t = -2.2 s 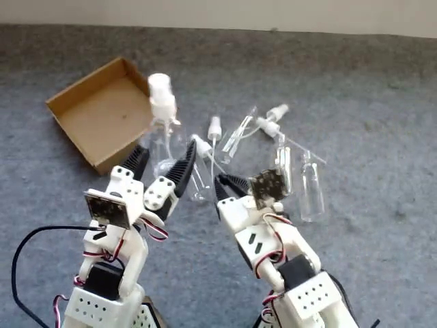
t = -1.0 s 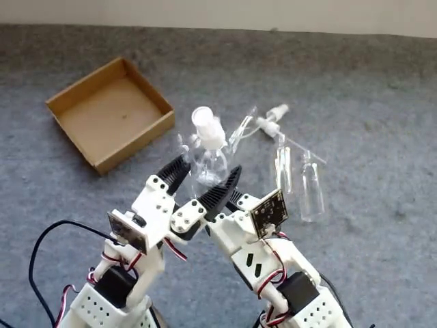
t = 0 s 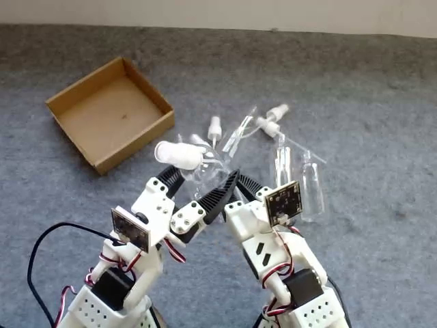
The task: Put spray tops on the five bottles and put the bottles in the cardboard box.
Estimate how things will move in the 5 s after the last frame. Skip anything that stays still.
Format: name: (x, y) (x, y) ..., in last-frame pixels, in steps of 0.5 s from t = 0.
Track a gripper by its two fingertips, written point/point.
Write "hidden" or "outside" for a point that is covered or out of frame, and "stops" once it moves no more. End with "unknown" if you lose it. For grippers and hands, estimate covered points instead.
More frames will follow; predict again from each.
clear plastic bottle: (208, 173) (207, 176) (180, 160) (155, 143) (144, 123) (133, 102) (124, 83) (117, 67) (107, 70) (106, 67) (106, 66)
white spray top: (182, 156) (175, 168) (149, 151) (127, 131) (121, 104) (115, 78) (110, 55) (107, 38) (94, 42) (93, 39) (94, 38)
left gripper: (186, 163)/(239, 170) (186, 166)/(240, 172) (156, 156)/(207, 154) (131, 143)/(180, 137) (121, 124)/(167, 121) (112, 106)/(153, 104) (106, 87)/(143, 87) (104, 70)/(136, 68) (96, 71)/(126, 67) stops
right gripper: (226, 172)/(231, 169) (234, 166)/(238, 164) (236, 164)/(240, 163) stops

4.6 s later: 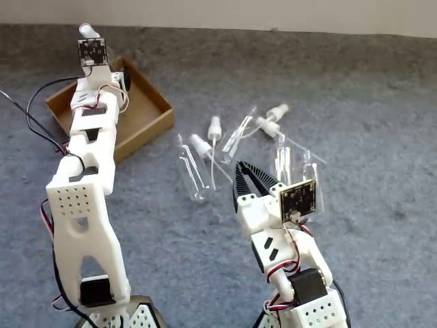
clear plastic bottle: (106, 66) (106, 66) (109, 70) (112, 74) stops
white spray top: (94, 38) (94, 38) (97, 43) (100, 47) stops
left gripper: (96, 70)/(126, 67) (96, 70)/(126, 67) (95, 75)/(130, 75) (94, 79)/(133, 82) (94, 79)/(133, 83) (94, 86)/(136, 89) (108, 103)/(151, 107) (123, 121)/(167, 126) (141, 145)/(184, 148) (158, 164)/(197, 162) (165, 170)/(202, 165)
right gripper: (238, 163)/(242, 162) (238, 163)/(242, 162) (238, 163)/(242, 162) (238, 163)/(242, 162) (238, 163)/(242, 162) (237, 164)/(242, 163) (237, 167)/(241, 166) (236, 170)/(240, 169) stops

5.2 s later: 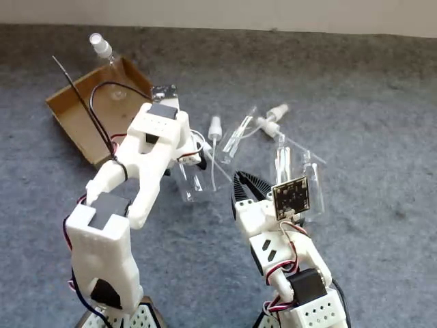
clear plastic bottle: (187, 172) (184, 173) (180, 170) (186, 154) (189, 145) (178, 153) (173, 161) (145, 163) (141, 163) stops
left gripper: (167, 174)/(204, 168) (167, 175)/(200, 171) (166, 172)/(197, 170) (172, 151)/(205, 155) (173, 143)/(209, 149) (157, 161)/(197, 167) (150, 174)/(193, 179) (124, 167)/(166, 165) (119, 165)/(164, 161) (119, 168)/(165, 164) (120, 169)/(165, 165)
right gripper: (236, 173)/(240, 172) (236, 173)/(240, 172) (236, 173)/(240, 172) (236, 173)/(240, 172) (236, 173)/(240, 172) (236, 173)/(240, 172) (236, 173)/(240, 172) (245, 187)/(249, 186) (251, 171)/(256, 169) (270, 126)/(281, 126) (270, 120)/(284, 123)

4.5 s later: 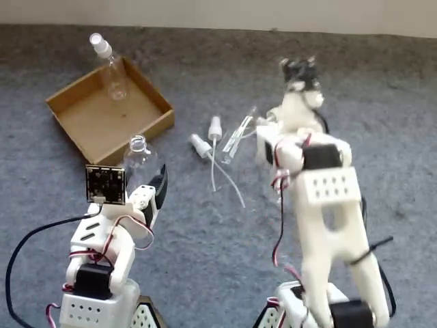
clear plastic bottle: (141, 165) (141, 166) (141, 167) (141, 168) (141, 168) (145, 169) (162, 174) (188, 189) (195, 192) (195, 192) (217, 209)
white spray top: (272, 117) (272, 117) (272, 117) (272, 117) (272, 118) (278, 104) (289, 75) (313, 38) (382, 56) (362, 277) (362, 183)
left gripper: (119, 168)/(165, 164) (120, 169)/(165, 165) (120, 169)/(166, 166) (121, 170)/(166, 167) (121, 170)/(166, 167) (126, 170)/(171, 170) (142, 173)/(188, 177) (168, 184)/(214, 195) (174, 188)/(219, 200) (174, 188)/(219, 200) (196, 202)/(235, 220)
right gripper: (270, 126)/(281, 126) (270, 120)/(284, 123) (270, 113)/(287, 119) (270, 107)/(290, 115) (272, 109)/(284, 115) (279, 92)/(290, 98) (290, 56)/(304, 61) (302, 19)/(335, 20) (361, 33)/(407, 36) (425, 210)/(436, 219) (376, 148)/(404, 152)

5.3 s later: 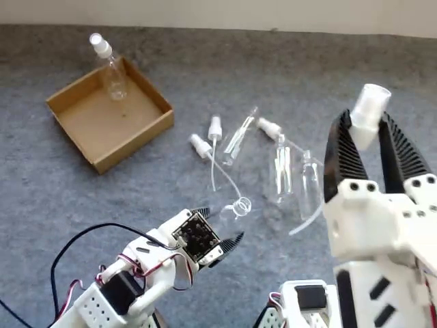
white spray top: (363, 127) (325, 124) (296, 128) (294, 127) (282, 126) (285, 124) (292, 120) (275, 126) (268, 128) stops
right gripper: (347, 110)/(384, 113) (313, 111)/(341, 113) (285, 118)/(311, 117) (282, 115)/(309, 114) (270, 117)/(295, 116) (273, 114)/(299, 112) (280, 110)/(307, 108) (263, 117)/(288, 115) (255, 120)/(279, 116) stops

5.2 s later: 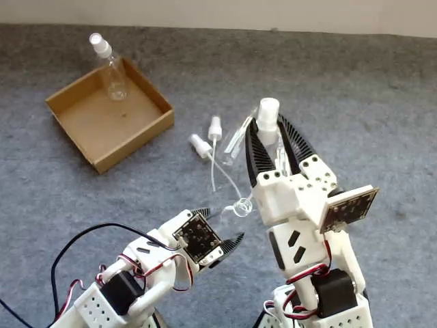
clear plastic bottle: (230, 219) (222, 210) (217, 205) (216, 206) (197, 188) (174, 172) (169, 166) (178, 165) (186, 163) (178, 160) (170, 158)
white spray top: (266, 126) (258, 133) (253, 148) (244, 173) (217, 154) (188, 136) (176, 129) (177, 126) (178, 123) (166, 130) (153, 137)
left gripper: (210, 210)/(244, 232) (206, 200)/(242, 220) (203, 193)/(240, 213) (203, 192)/(240, 212) (180, 176)/(220, 190) (157, 165)/(198, 171) (154, 161)/(196, 162) (163, 159)/(207, 158) (172, 157)/(218, 154) (164, 157)/(210, 151) (155, 156)/(203, 147)
right gripper: (253, 118)/(279, 114) (246, 128)/(270, 123) (238, 142)/(267, 138) (239, 159)/(269, 147) (240, 162)/(257, 153) (233, 167)/(240, 163) (215, 178)/(220, 175) (195, 193)/(202, 187) (175, 207)/(183, 199) (189, 194)/(196, 189) (203, 182)/(208, 178)

